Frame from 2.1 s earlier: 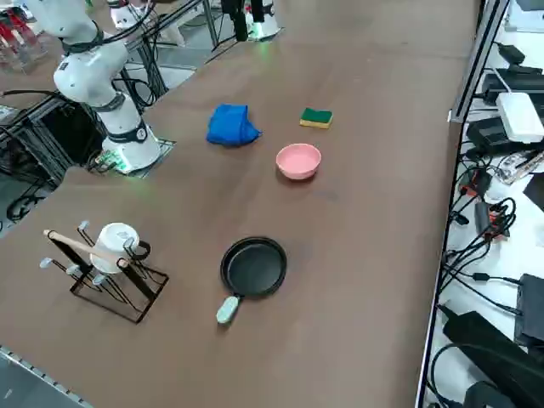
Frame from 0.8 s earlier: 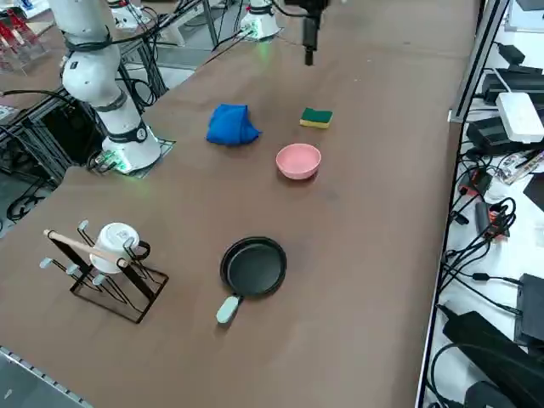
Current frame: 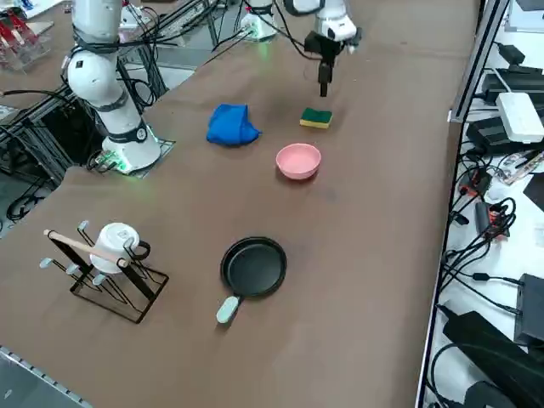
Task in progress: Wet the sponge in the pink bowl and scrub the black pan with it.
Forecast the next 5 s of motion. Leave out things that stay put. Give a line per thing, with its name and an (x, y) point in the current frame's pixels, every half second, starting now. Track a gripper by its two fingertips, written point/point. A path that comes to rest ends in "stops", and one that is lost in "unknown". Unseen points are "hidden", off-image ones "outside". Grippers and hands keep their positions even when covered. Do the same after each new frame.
green and yellow sponge: (316, 118) (316, 118) (316, 118) (316, 118) (316, 118) (316, 118) (316, 117) (316, 116) (315, 115) (308, 126) (300, 141)
gripper: (324, 96)/(329, 83) (317, 114)/(324, 101) (314, 120)/(320, 107) (315, 123)/(321, 110) (314, 124)/(321, 110) (312, 126)/(319, 113) (313, 127)/(318, 116) (316, 123)/(319, 118) (315, 120)/(317, 115) (303, 142)/(305, 135) (294, 155)/(295, 148)

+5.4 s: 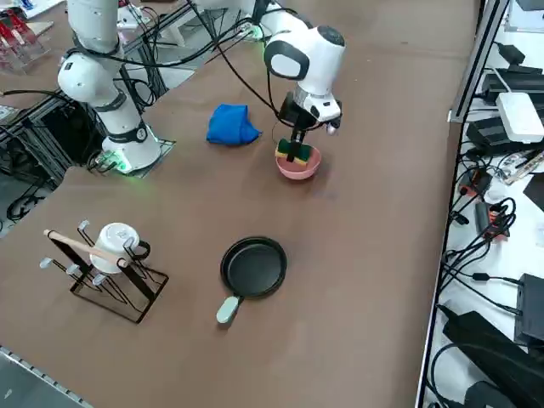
green and yellow sponge: (293, 152) (294, 156) (296, 161) (297, 165) (297, 165) (296, 163) (295, 159) (294, 156) (294, 154) (293, 153) (281, 180)
gripper: (290, 159)/(292, 152) (290, 165)/(292, 158) (293, 171)/(294, 165) (293, 174)/(295, 167) (293, 174)/(295, 167) (294, 173)/(295, 165) (292, 165)/(294, 158) (292, 163)/(294, 156) (290, 156)/(292, 149) (290, 157)/(292, 150) (267, 191)/(272, 182)

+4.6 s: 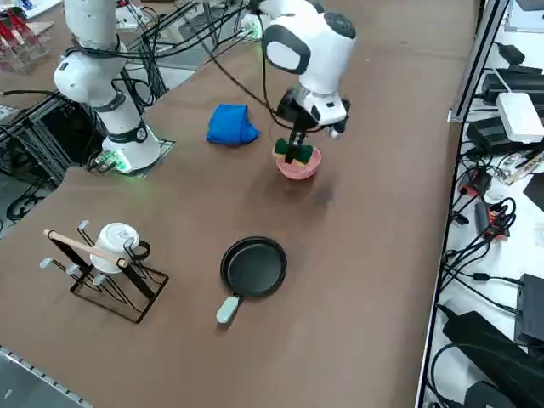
green and yellow sponge: (292, 152) (277, 189) (262, 225) (247, 262) (244, 269) (241, 275) (246, 271) (255, 262) (253, 264) (247, 270) (241, 276)
gripper: (287, 162)/(290, 154) (262, 202)/(267, 193) (250, 241)/(257, 229) (245, 264)/(253, 252) (238, 276)/(247, 262) (236, 283)/(246, 268) (243, 279)/(253, 264) (256, 267)/(263, 253) (242, 260)/(250, 247) (229, 271)/(238, 257) (232, 280)/(241, 266)

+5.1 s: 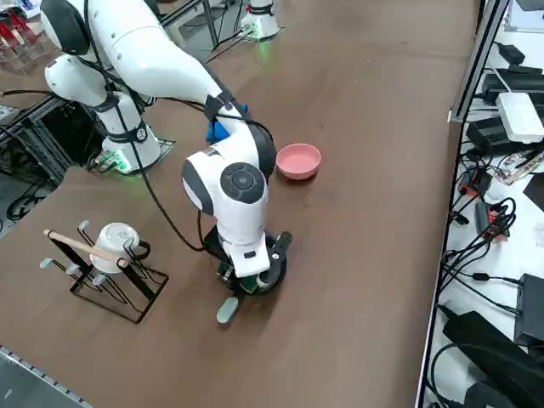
green and yellow sponge: (240, 277) (252, 264) (255, 261) (247, 268) (240, 275) (253, 263) (254, 257) (242, 258) (247, 262) (252, 265) (257, 261)
gripper: (234, 282)/(243, 267) (251, 269)/(259, 255) (246, 263)/(254, 249) (233, 270)/(241, 257) (234, 280)/(242, 266) (247, 274)/(254, 260) (251, 263)/(258, 250) (237, 266)/(244, 252) (230, 277)/(238, 263) (238, 284)/(245, 269) (254, 271)/(259, 256)

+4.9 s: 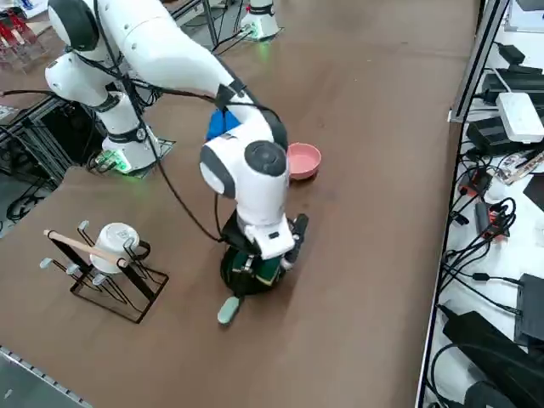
green and yellow sponge: (256, 268) (259, 241) (281, 194) (303, 147) (316, 116) (322, 103) (322, 104) (321, 109) (320, 115) stops
gripper: (251, 276)/(257, 261) (255, 251)/(260, 236) (274, 205)/(277, 191) (300, 156)/(300, 145) (317, 118)/(318, 109) (319, 107)/(321, 100) (322, 112)/(324, 106) (321, 118)/(323, 111) (318, 123)/(321, 117) (316, 124)/(322, 111) (319, 120)/(325, 106)

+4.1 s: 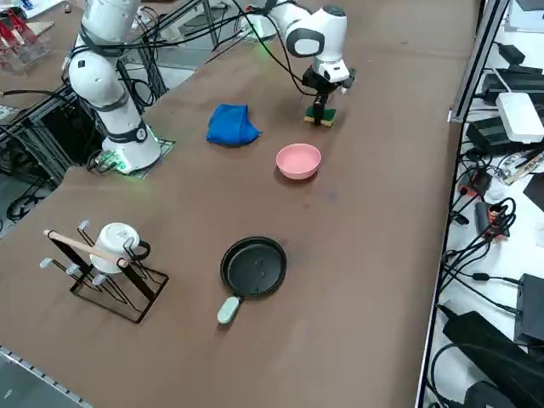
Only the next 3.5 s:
gripper: (317, 124)/(321, 116) (316, 124)/(322, 111) (320, 114)/(326, 101) (322, 85)/(330, 71) (314, 72)/(324, 56) (297, 64)/(312, 46) (273, 52)/(291, 32) (261, 42)/(277, 24)

